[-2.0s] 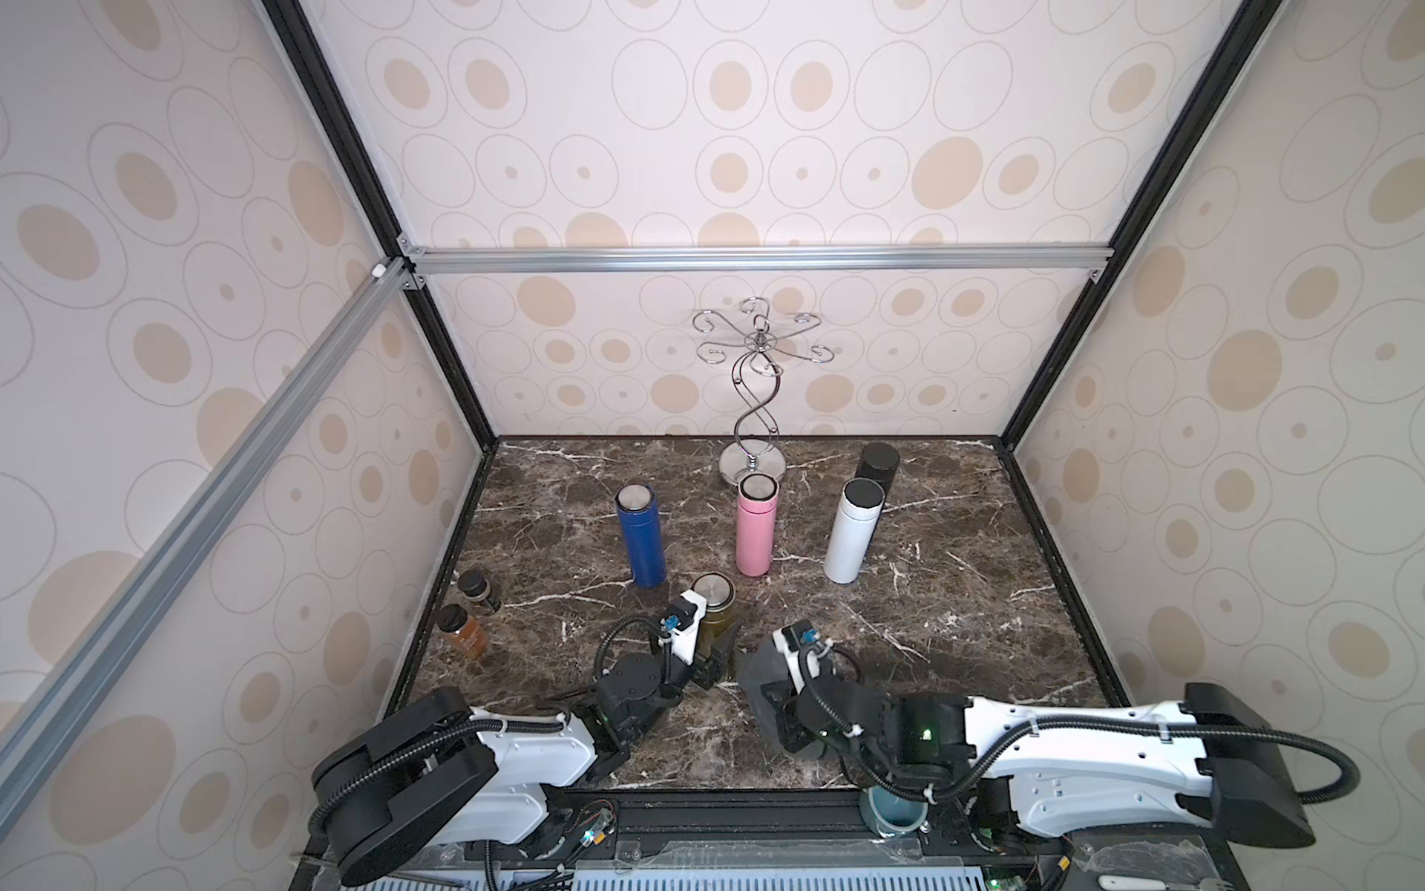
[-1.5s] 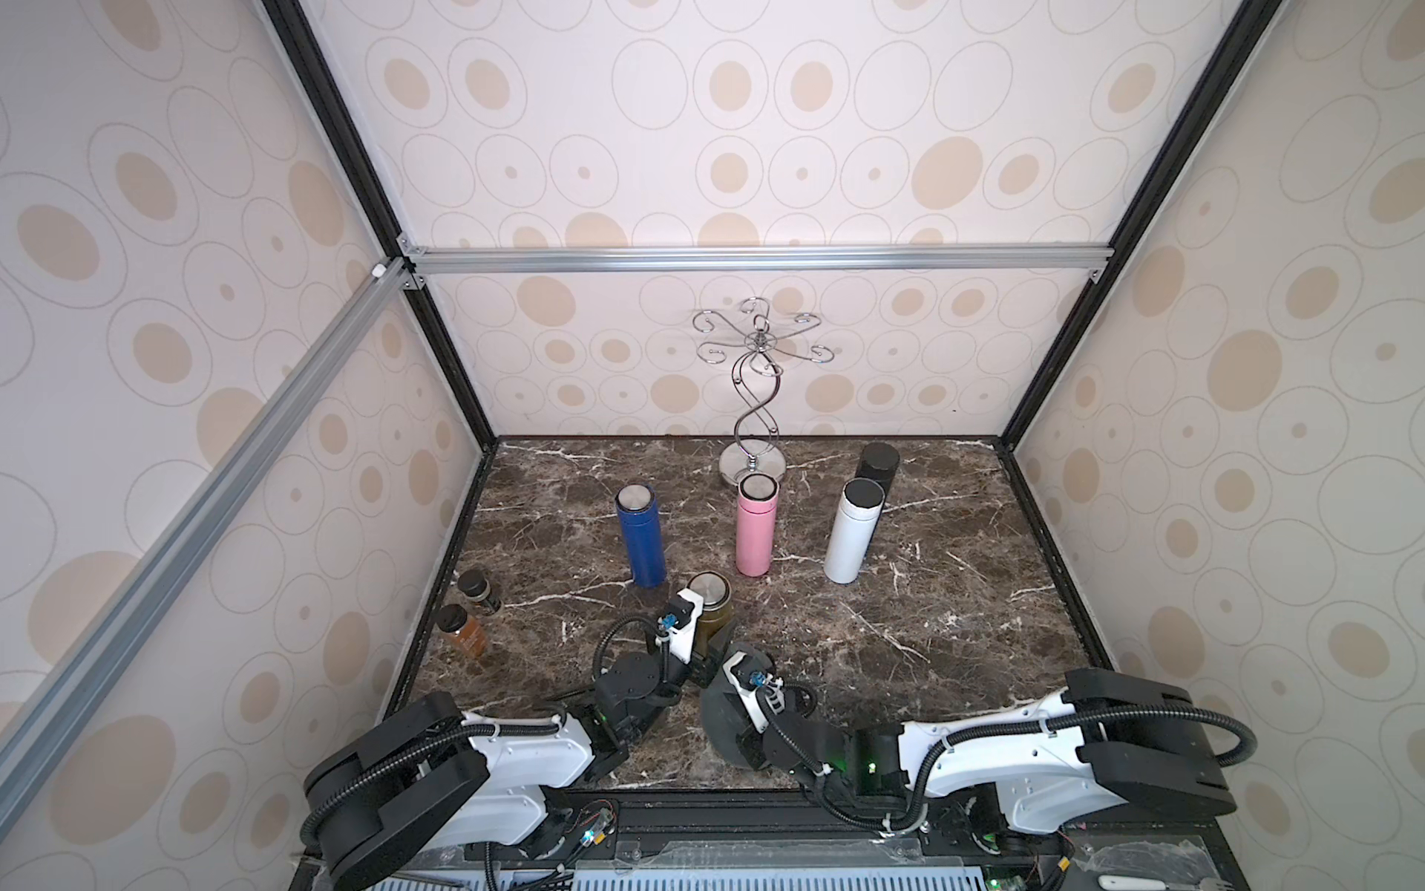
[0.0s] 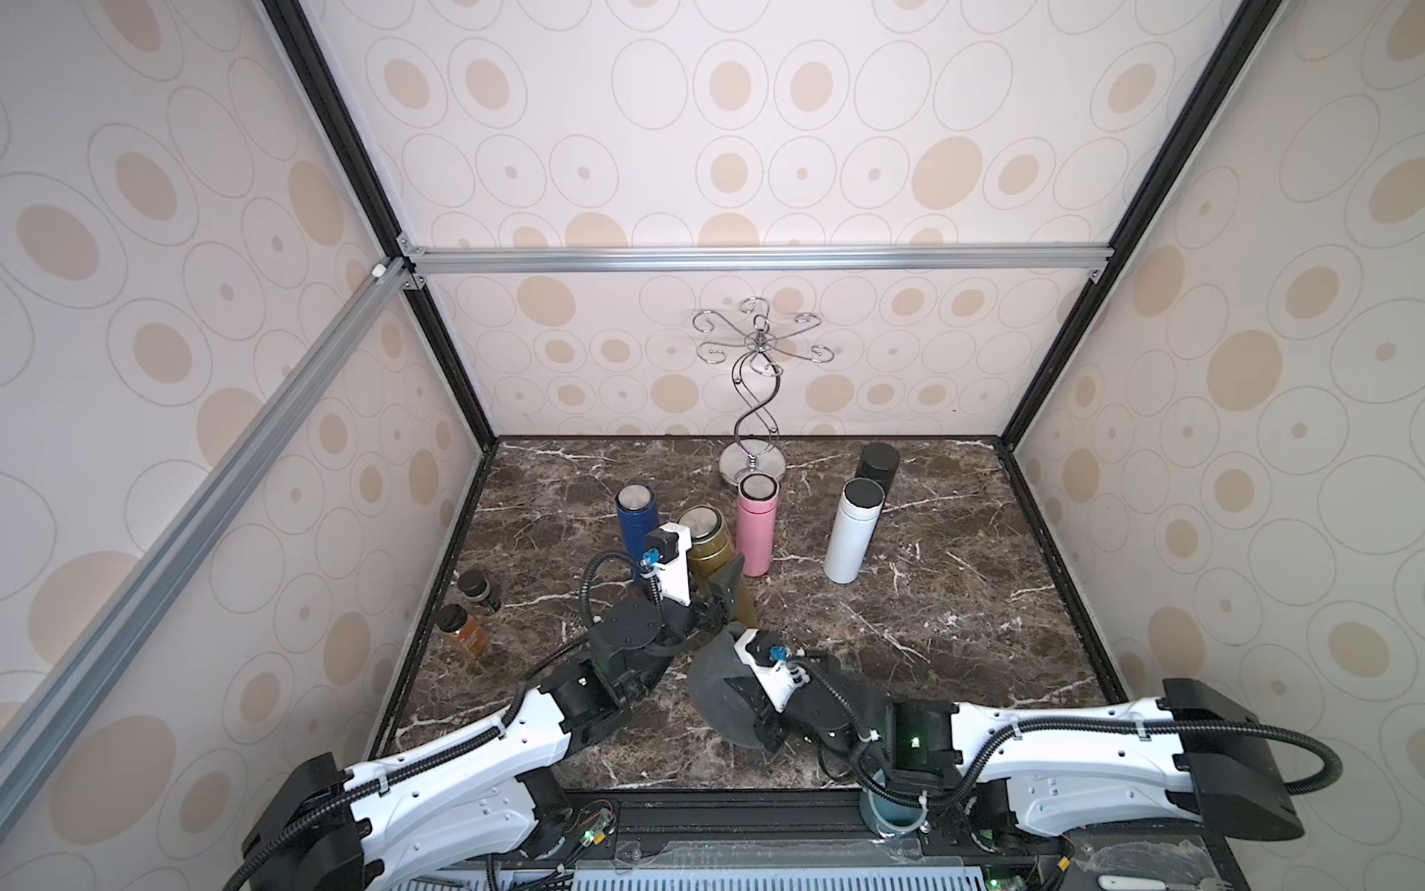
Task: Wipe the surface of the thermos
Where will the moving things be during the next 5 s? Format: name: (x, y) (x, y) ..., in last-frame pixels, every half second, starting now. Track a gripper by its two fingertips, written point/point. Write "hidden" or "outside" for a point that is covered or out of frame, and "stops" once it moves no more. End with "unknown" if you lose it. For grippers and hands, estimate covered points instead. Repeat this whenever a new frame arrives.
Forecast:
gold thermos: (719, 570) (709, 570) (707, 572) (728, 599) (748, 628) (755, 634) (755, 634) (749, 630) (739, 619) (730, 608) (723, 579)
gray cloth: (733, 688) (706, 667) (735, 663) (797, 644) (813, 636) (801, 609) (788, 575) (785, 571) (800, 594) (814, 617) (805, 629)
robot's left gripper: (700, 545)/(740, 556) (692, 548)/(732, 556) (689, 546)/(729, 554) (714, 576)/(749, 598) (751, 598)/(777, 632) (758, 604)/(782, 641) (756, 598)/(781, 634) (755, 599)/(781, 633) (745, 592)/(772, 626) (724, 574)/(756, 604) (707, 540)/(742, 563)
robot's right gripper: (728, 674)/(730, 671) (686, 640)/(690, 637) (726, 644)/(730, 642) (820, 621)/(823, 619) (796, 616)/(799, 615) (783, 593)/(784, 592) (784, 555)/(786, 553) (754, 546)/(756, 544) (788, 555)/(791, 555) (834, 590)/(837, 590) (812, 606)/(814, 607)

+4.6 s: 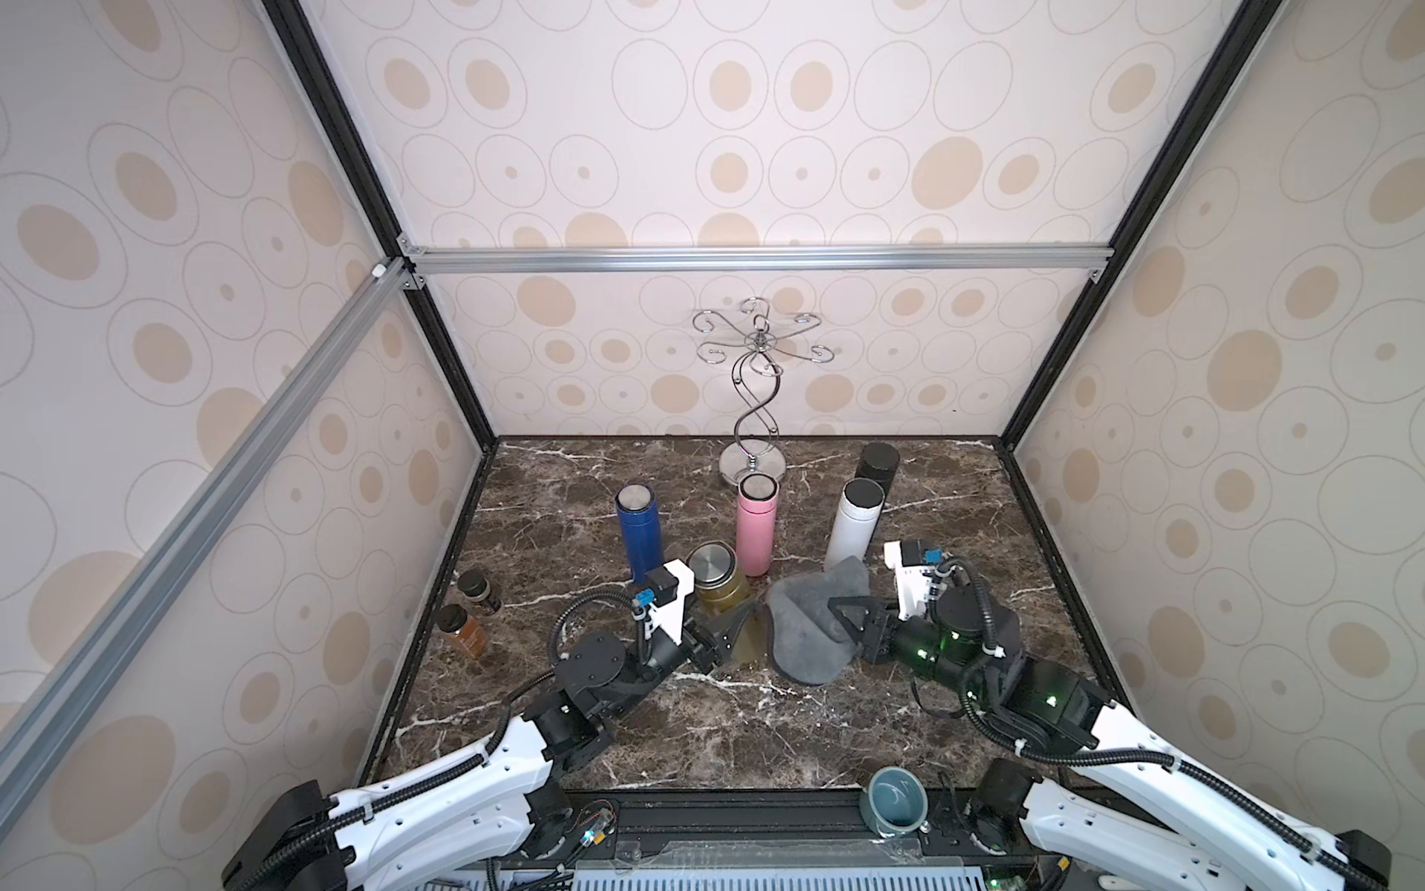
gold thermos: (728, 606) (721, 572) (717, 555) (712, 546) (711, 543) (717, 546) (729, 555) (773, 559) (810, 570) (819, 568) (824, 566)
gray cloth: (817, 621) (802, 630) (786, 599) (784, 599) (774, 601) (794, 609) (833, 621) (887, 646) stops
robot's left gripper: (718, 569)/(752, 597) (706, 539)/(741, 561) (700, 525)/(733, 544) (694, 517)/(729, 535) (691, 514)/(725, 532) (688, 512)/(722, 529) (699, 520)/(736, 537) (762, 531)/(797, 551) (806, 539)/(839, 561) (809, 542)/(842, 563) (816, 534)/(850, 554)
robot's right gripper: (832, 602)/(835, 601) (808, 602)/(810, 603) (797, 575)/(797, 575) (795, 573)/(794, 574) (780, 576)/(780, 577) (786, 578)/(785, 578) (826, 583)/(827, 584) (878, 624)/(881, 625) (888, 622)/(891, 623) stops

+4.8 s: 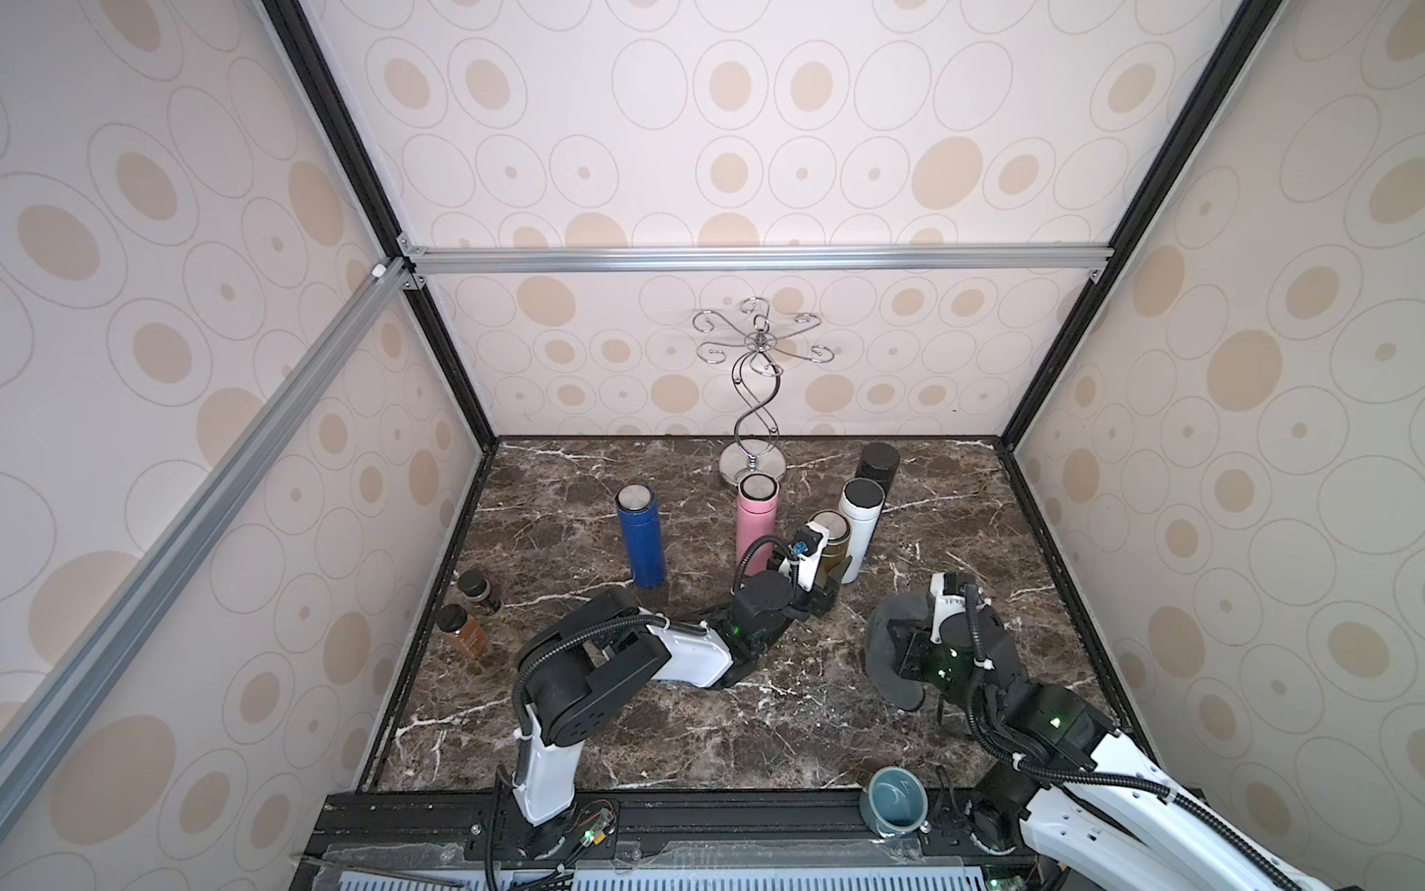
robot's left gripper: (814, 537)/(848, 557) (815, 537)/(849, 557) (815, 536)/(850, 555) (810, 529)/(857, 554) (798, 531)/(851, 559) (781, 542)/(835, 571) (744, 545)/(802, 570) (723, 530)/(779, 548) (731, 507)/(785, 523) (735, 491)/(786, 503) (743, 495)/(778, 504)

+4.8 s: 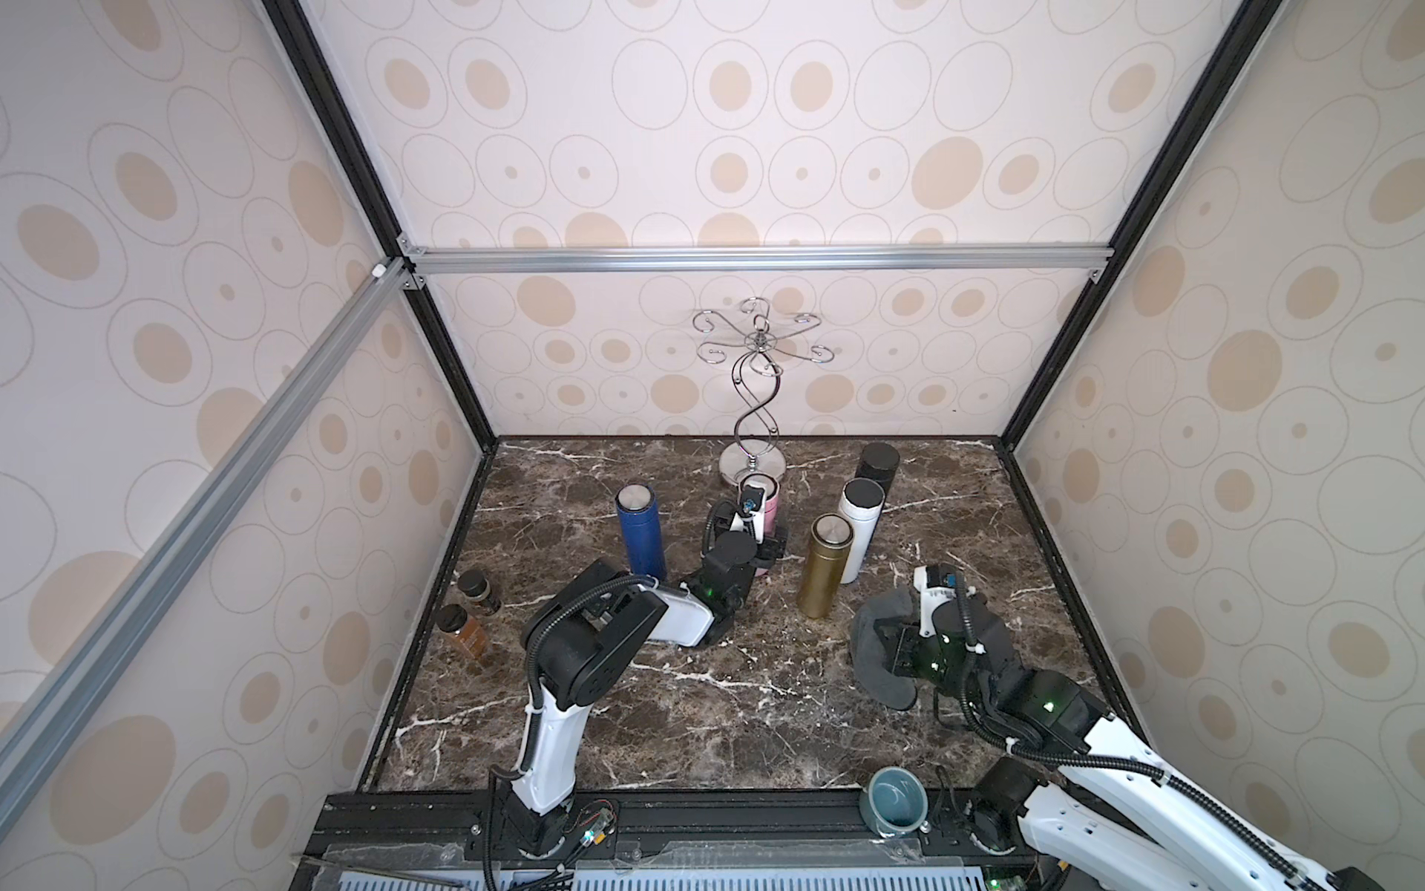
pink thermos: (757, 526) (750, 529) (737, 528) (722, 546) (706, 570) (694, 582) (690, 577) (686, 572) (687, 581) (703, 608) (708, 621)
gray cloth: (886, 648) (888, 648) (871, 654) (821, 646) (764, 635) (735, 643) (730, 664) (719, 656) (752, 651) (763, 631) (777, 653)
robot's left gripper: (739, 496)/(780, 506) (738, 497)/(773, 506) (724, 486)/(764, 497) (717, 539)/(754, 557) (708, 575)/(741, 593) (689, 561)/(721, 574) (686, 548)/(719, 557) (678, 545)/(710, 553) (679, 543)/(713, 560) (720, 572)/(740, 611) (722, 574)/(739, 615)
robot's right gripper: (879, 624)/(883, 624) (880, 624)/(884, 624) (862, 631)/(865, 631) (834, 646)/(836, 645) (779, 608)/(780, 607) (718, 620)/(720, 619) (707, 669)/(710, 666) (702, 648)/(706, 646) (785, 596)/(788, 594) (728, 574)/(729, 573) (752, 627)/(753, 627)

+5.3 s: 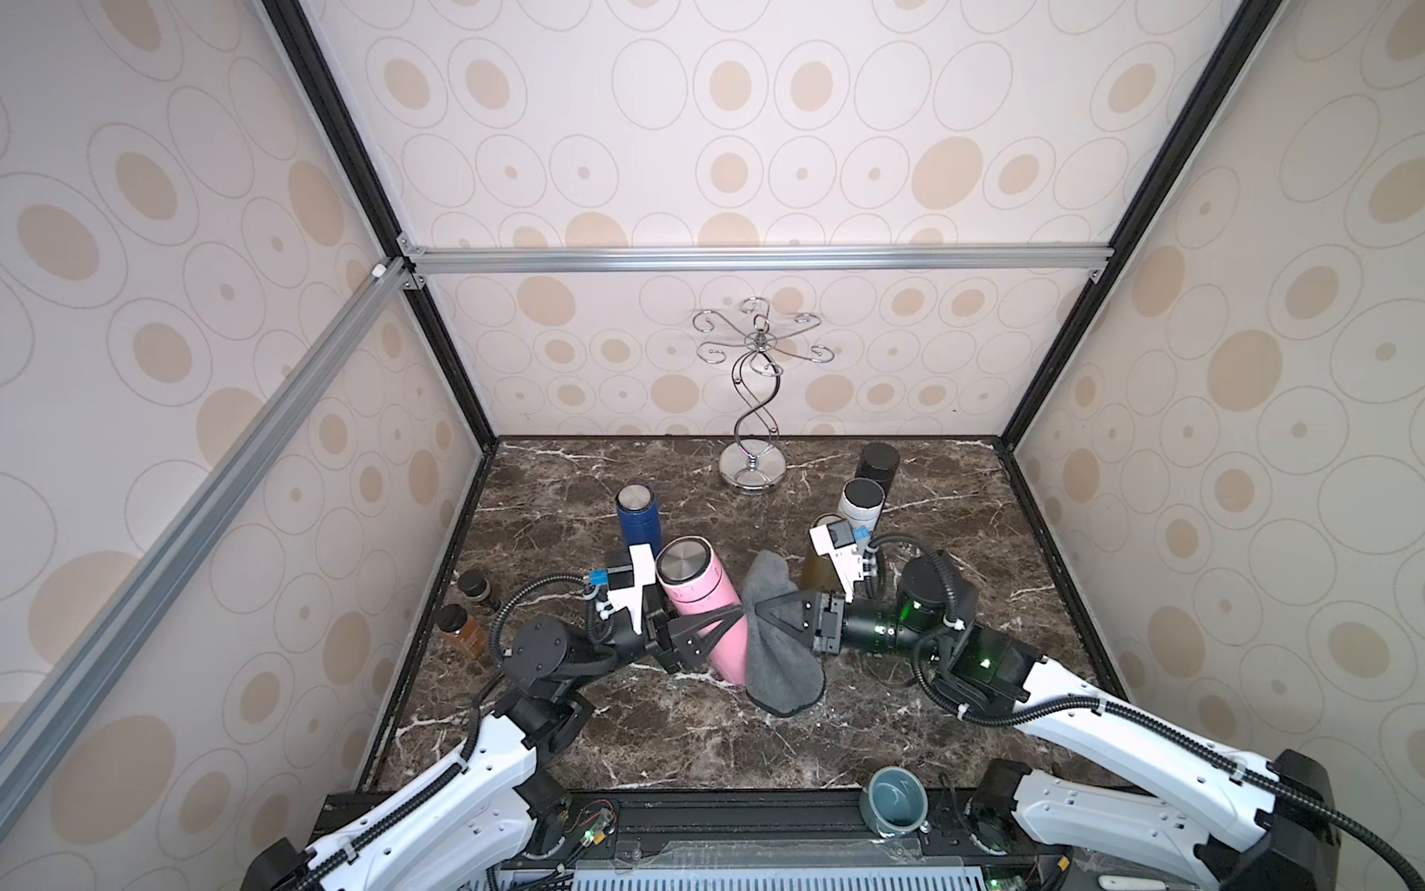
pink thermos: (708, 610) (704, 599) (706, 590) (701, 593) (691, 586) (681, 580) (664, 551) (644, 508) (646, 510) (634, 521) (627, 526)
gray cloth: (781, 637) (768, 604) (741, 550) (692, 546) (724, 549) (756, 551) (731, 574) (670, 610) (691, 604) (725, 606) (737, 602)
robot's left gripper: (723, 564)/(739, 605) (718, 555)/(738, 589) (708, 548)/(735, 574) (706, 553)/(733, 579) (705, 559)/(733, 584) (689, 549)/(719, 574) (638, 490)/(674, 494) (632, 487)/(664, 481) (629, 490)/(661, 483) (600, 493)/(630, 487) (610, 496)/(633, 494)
robot's right gripper: (757, 609)/(758, 608) (748, 579)/(749, 578) (733, 517)/(734, 515) (661, 516)/(664, 514) (664, 506)/(668, 504) (719, 503)/(723, 500) (716, 600)/(719, 596) (662, 585)/(665, 582) (687, 576)/(691, 573) (737, 586)/(740, 584) (756, 564)/(758, 563)

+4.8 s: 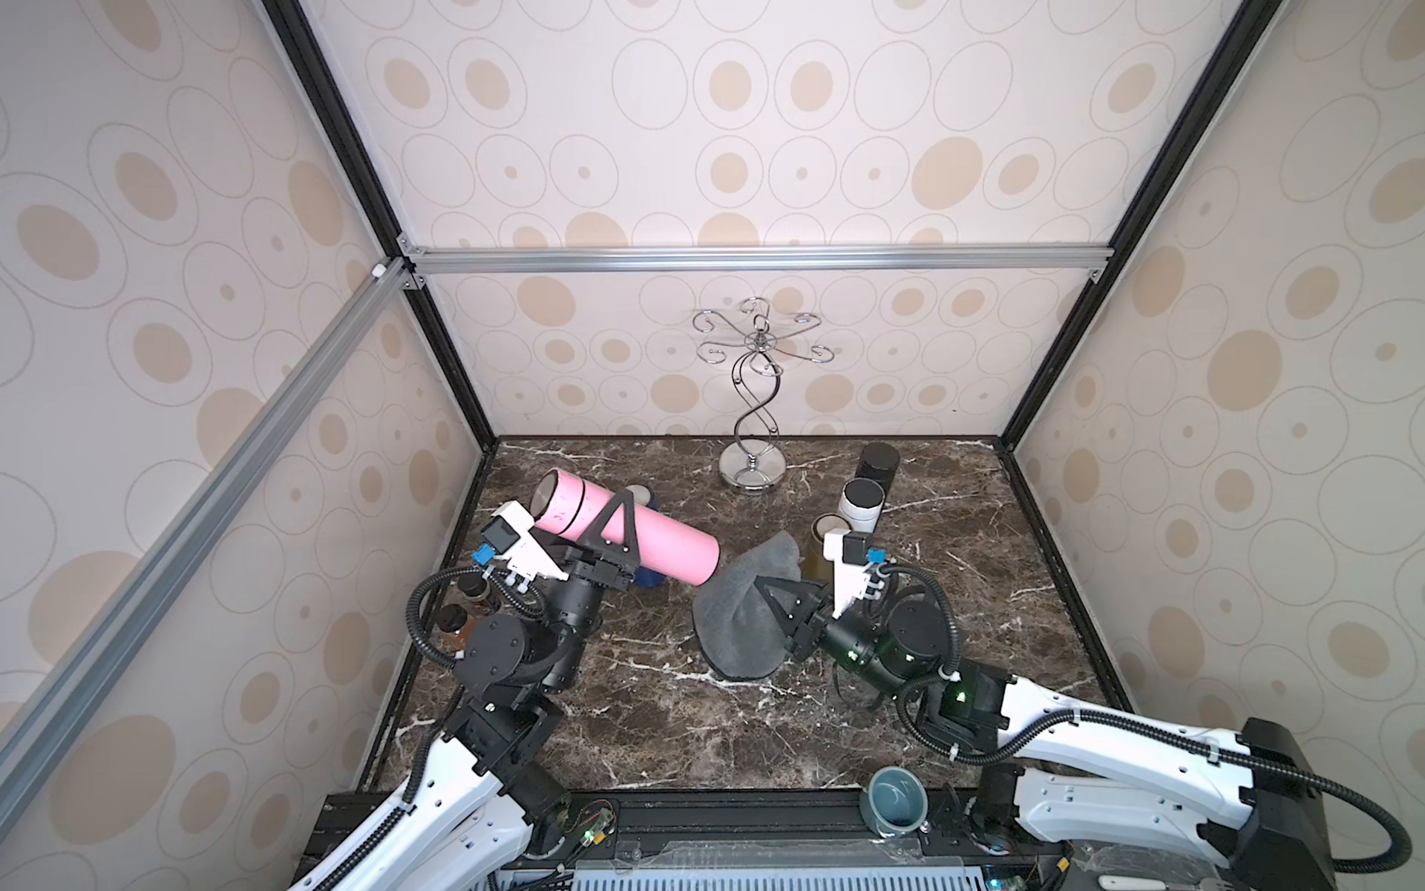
pink thermos: (626, 528) (628, 523) (636, 528) (644, 530) (676, 525) (720, 531) (756, 543) (764, 531) (766, 517) (768, 506) (768, 506)
gray cloth: (746, 608) (724, 593) (746, 596) (736, 599) (794, 623) (856, 634) (877, 622) stops
robot's left gripper: (602, 496)/(628, 492) (610, 490)/(628, 490) (617, 492)/(635, 493) (628, 496)/(650, 496) (660, 497)/(691, 498) (704, 501)/(741, 506) (743, 505)/(779, 517) (756, 499)/(791, 511) (753, 479)/(788, 488) stops
robot's right gripper: (759, 577)/(761, 576) (726, 561)/(727, 560) (739, 590)/(741, 589) (731, 566)/(732, 565) (755, 631)/(756, 628) (864, 601)/(867, 599) (880, 589)/(883, 588) (889, 592)/(893, 591) stops

